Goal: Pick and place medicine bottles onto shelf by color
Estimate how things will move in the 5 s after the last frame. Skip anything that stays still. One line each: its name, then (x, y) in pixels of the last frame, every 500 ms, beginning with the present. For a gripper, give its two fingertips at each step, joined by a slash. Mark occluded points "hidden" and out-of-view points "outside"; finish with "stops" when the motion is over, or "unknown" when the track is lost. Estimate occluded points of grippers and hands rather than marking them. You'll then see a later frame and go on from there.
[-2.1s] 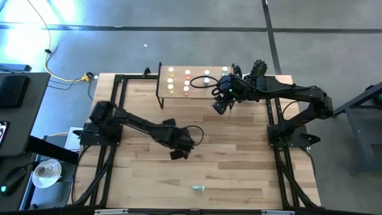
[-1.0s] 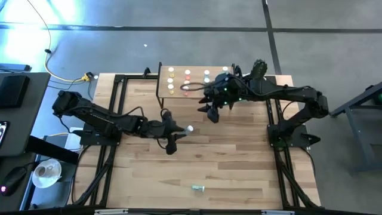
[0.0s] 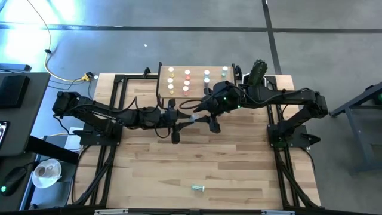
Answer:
blue medicine bottle with white cap: (193, 118) (194, 115) (194, 113) (197, 109) (207, 83) (213, 82) hidden hidden hidden hidden hidden
robot's left gripper: (193, 117)/(194, 122) (194, 115)/(194, 119) (194, 113)/(194, 117) (193, 110)/(195, 118) (190, 108)/(192, 117) (187, 107)/(189, 116) (187, 107)/(189, 117) (187, 108)/(188, 117) (187, 108)/(188, 117) (187, 108)/(188, 117) (186, 115)/(187, 124)
robot's right gripper: (195, 121)/(194, 113) (194, 119)/(194, 111) (193, 117)/(193, 112) (195, 112)/(195, 108) (209, 87)/(211, 82) (211, 83)/(213, 79) (205, 90)/(207, 87) (206, 90)/(208, 87) (205, 90)/(207, 87) (205, 91)/(208, 86) (204, 88)/(207, 83)

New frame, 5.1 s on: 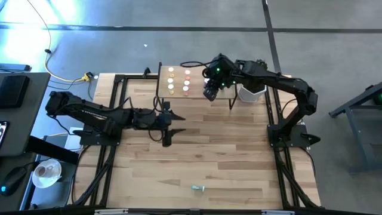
green medicine bottle with white cap: (198, 188) (198, 188) (198, 188) (198, 188) (198, 188) (198, 188) (199, 188) (199, 187) (202, 183) (215, 169) (220, 146)
robot's left gripper: (186, 119)/(186, 128) (187, 140)/(186, 149) (191, 158)/(189, 168) (193, 171)/(191, 180) (194, 178)/(192, 187) (195, 183)/(192, 191) (195, 184)/(193, 192) (195, 185)/(193, 190) (198, 182)/(196, 186) (211, 171)/(210, 175) (219, 148)/(217, 152)
robot's right gripper: (204, 88)/(207, 84) (202, 108)/(205, 102) (205, 109)/(208, 104) (206, 108)/(210, 102) (206, 108)/(210, 102) (206, 108)/(210, 102) (206, 107)/(210, 102) (206, 108)/(210, 102) (207, 110)/(211, 104) (214, 105)/(217, 99) (218, 103)/(222, 96)

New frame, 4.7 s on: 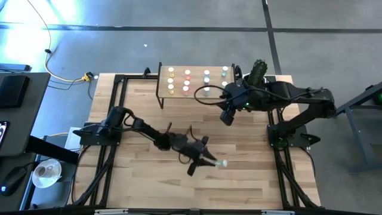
green medicine bottle with white cap: (220, 163) (220, 135) (221, 123) (222, 119) (222, 119) (223, 118) (223, 116) (223, 115) (223, 115) (224, 115) (234, 103)
robot's left gripper: (216, 164)/(215, 167) (218, 137)/(216, 140) (220, 124)/(218, 128) (222, 120)/(220, 124) (223, 121)/(220, 125) (223, 120)/(221, 124) (223, 118)/(221, 122) (223, 118)/(221, 122) (223, 116)/(221, 120) (225, 116)/(222, 122) (224, 108)/(220, 114)
robot's right gripper: (216, 104)/(219, 98) (217, 100)/(219, 93) (214, 102)/(216, 94) (226, 113)/(225, 102) (224, 119)/(223, 108) (226, 117)/(225, 107) (222, 119)/(222, 108) (224, 119)/(223, 108) (224, 117)/(223, 111) (224, 116)/(224, 111) (233, 104)/(233, 99)

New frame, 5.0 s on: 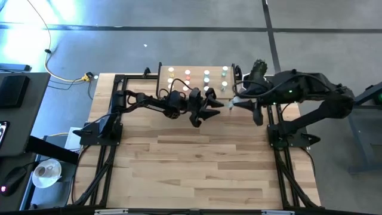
green medicine bottle with white cap: (234, 103) (239, 99) (244, 96) hidden hidden hidden hidden (224, 89) stops
robot's left gripper: (224, 108)/(220, 114) (231, 100)/(231, 106) (225, 90)/(225, 99) (192, 88)/(192, 97) (168, 99)/(169, 107) (154, 108)/(154, 115) (150, 110)/(151, 118) stops
robot's right gripper: (233, 104)/(233, 99) (239, 99)/(240, 94) (241, 101)/(242, 96) (241, 101)/(242, 96) (236, 99)/(237, 94) (234, 98)/(236, 94) (225, 96)/(227, 93) (223, 94)/(225, 90) (223, 92)/(226, 88) (225, 88)/(227, 85) (220, 91)/(223, 88)

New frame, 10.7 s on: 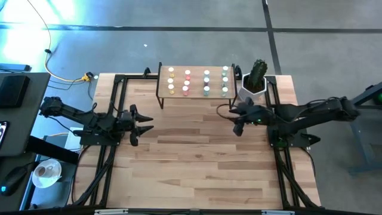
robot's left gripper: (153, 120)/(154, 126) (149, 115)/(150, 122) (147, 115)/(147, 122) (147, 117)/(148, 124) (149, 119)/(150, 126) (150, 125)/(150, 132) stops
robot's right gripper: (226, 117)/(228, 112) (239, 109)/(241, 104) (238, 114)/(240, 109) (237, 117)/(239, 112) stops

